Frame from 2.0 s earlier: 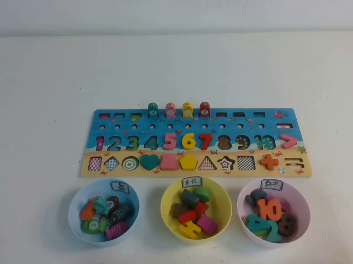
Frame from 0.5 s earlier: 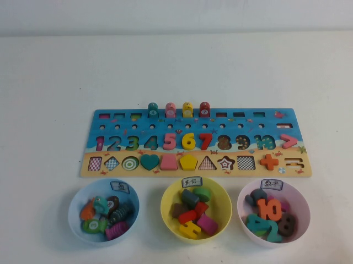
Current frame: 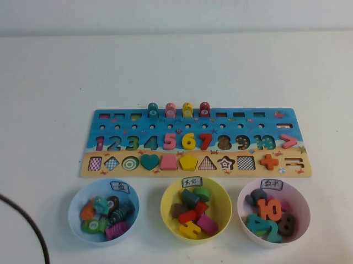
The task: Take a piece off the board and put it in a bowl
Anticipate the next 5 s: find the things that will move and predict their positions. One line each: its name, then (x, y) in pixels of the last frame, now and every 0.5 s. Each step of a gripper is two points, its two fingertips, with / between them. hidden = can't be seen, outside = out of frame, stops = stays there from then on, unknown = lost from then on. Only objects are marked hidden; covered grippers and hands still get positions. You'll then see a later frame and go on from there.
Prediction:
robot's left gripper: outside (6, 129)/(6, 129) (116, 135)/(116, 135) (123, 142)/(125, 152) (152, 139)/(146, 166) (154, 152)/(148, 176) (149, 149)/(145, 171) (152, 151)/(149, 169) (152, 155)/(150, 171) stops

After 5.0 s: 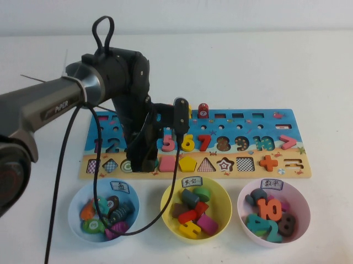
teal heart piece: (149, 163) hidden hidden (206, 219) (207, 224) (207, 227) stops
robot's left gripper: (151, 157)/(149, 169) (151, 137)/(151, 149) (175, 117)/(178, 131) (202, 196)/(203, 212) (202, 188)/(205, 217) (196, 143)/(196, 144) (102, 170)/(103, 170) (72, 199)/(72, 199) (22, 197)/(22, 197) outside (3, 252)/(3, 252)

